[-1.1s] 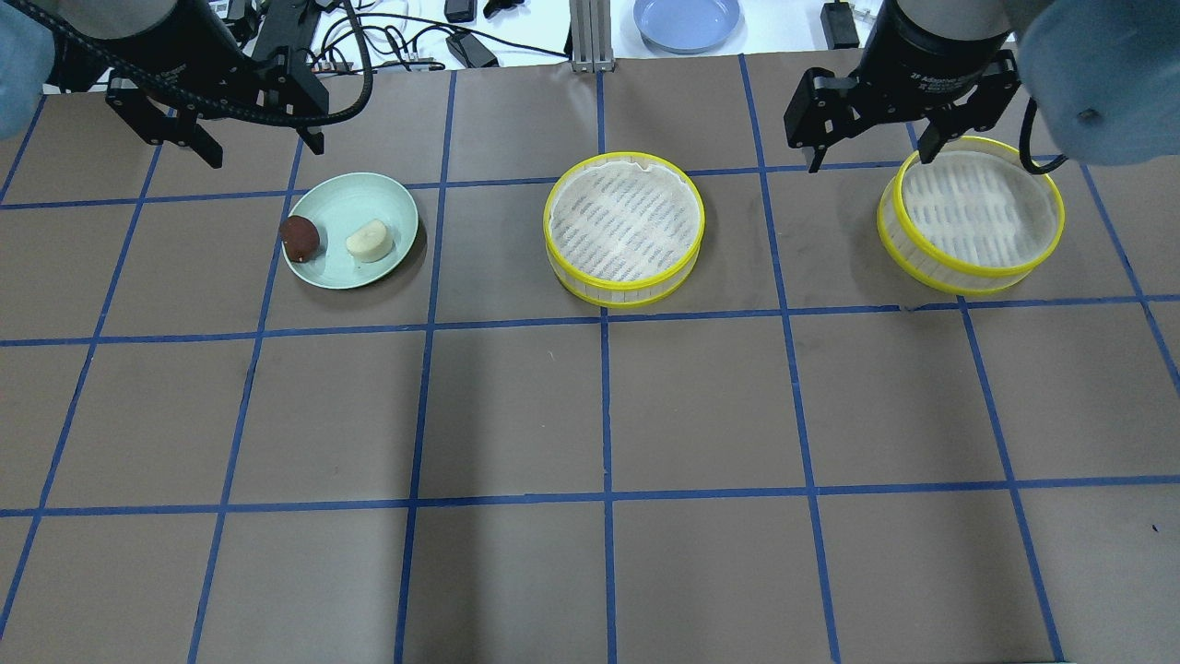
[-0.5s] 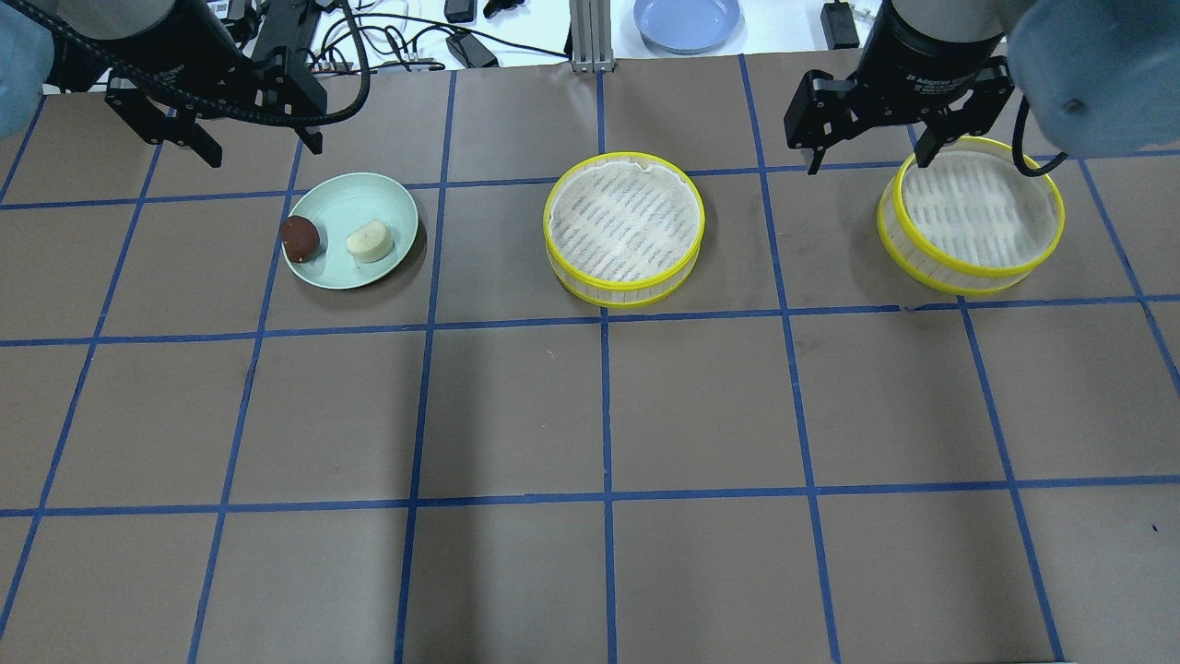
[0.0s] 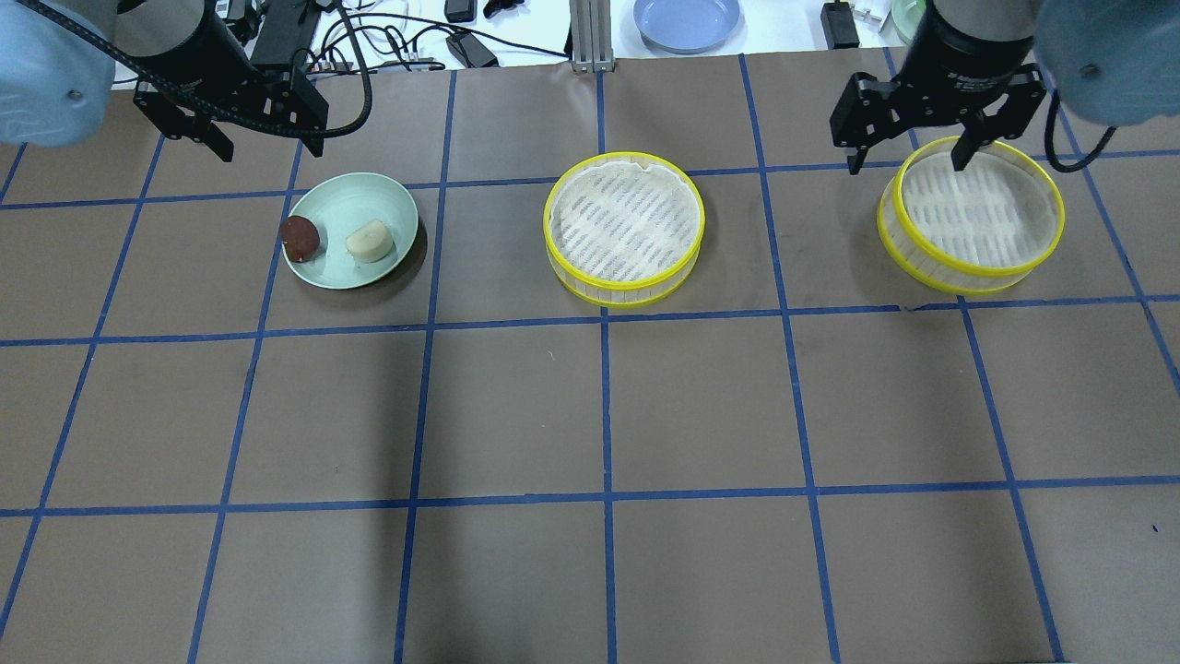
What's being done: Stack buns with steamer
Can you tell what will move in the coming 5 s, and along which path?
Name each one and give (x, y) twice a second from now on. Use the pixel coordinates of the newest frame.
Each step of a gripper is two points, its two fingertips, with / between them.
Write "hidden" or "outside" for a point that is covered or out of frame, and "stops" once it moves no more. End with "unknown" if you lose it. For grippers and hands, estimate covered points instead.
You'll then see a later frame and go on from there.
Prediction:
white bun: (369, 240) (369, 240) (369, 237) (377, 208) (384, 180) (416, 157) (490, 162) (568, 211) (570, 221) stops
yellow-rimmed steamer basket: (970, 216) (970, 216) (970, 216) (971, 219) (971, 221) (972, 223) (961, 214) (917, 190) (849, 173) (729, 176) (654, 186)
robot's left gripper: (238, 156)/(320, 151) (272, 175)/(339, 183) (325, 218)/(377, 234) (342, 236)/(384, 249) (354, 211)/(361, 213) (430, 157)/(436, 156) (566, 167)/(571, 164) (590, 200)/(611, 186) (529, 183)/(586, 156) (367, 164)/(430, 158) (262, 199)/(325, 202)
robot's right gripper: (855, 168)/(949, 166) (967, 152)/(1047, 153) (1014, 176)/(1088, 170) (1023, 201)/(1088, 191) (1035, 212)/(1066, 207) (1047, 211)/(1054, 210) (1051, 191)/(1058, 190) (1002, 180)/(1009, 179) (941, 169)/(948, 169) (807, 183)/(814, 184) (722, 211)/(729, 213)

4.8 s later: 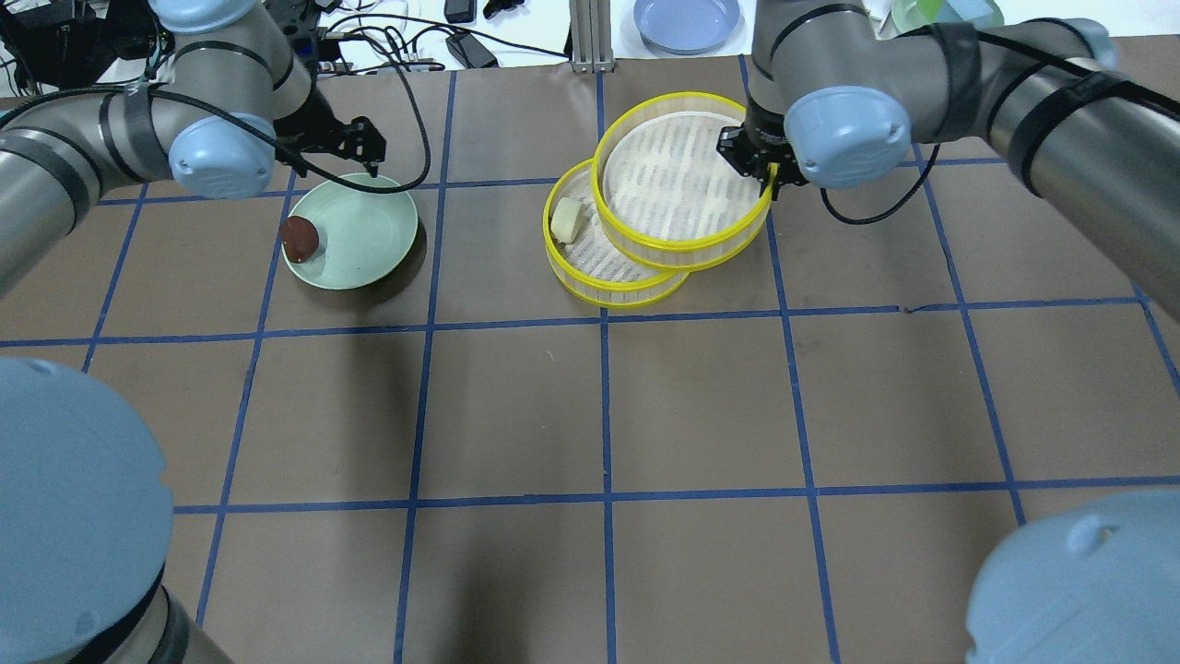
brown bun: (301, 238) (301, 238) (301, 236) (303, 218) (351, 179) (443, 140) (531, 152) (587, 174) (599, 175) stops
yellow-rimmed steamer basket: (680, 181) (626, 191) stops
robot's left gripper: (295, 176)/(359, 177) (263, 218)/(325, 219) (279, 231)/(326, 231) (295, 225)/(308, 225) (339, 170)/(346, 169) (460, 120)/(464, 117) (563, 137)/(567, 133) (566, 163)/(598, 130) (498, 161)/(559, 129) (327, 146)/(402, 137) (242, 157)/(328, 151)
robot's right gripper: (752, 198)/(759, 199) (704, 215)/(710, 217) (696, 218)/(702, 220) (696, 222)/(702, 224) (698, 218)/(704, 220) (686, 205)/(717, 217) (708, 177)/(780, 194) (779, 156)/(875, 158) (789, 151)/(889, 138) (792, 143)/(895, 130) (787, 154)/(892, 144)

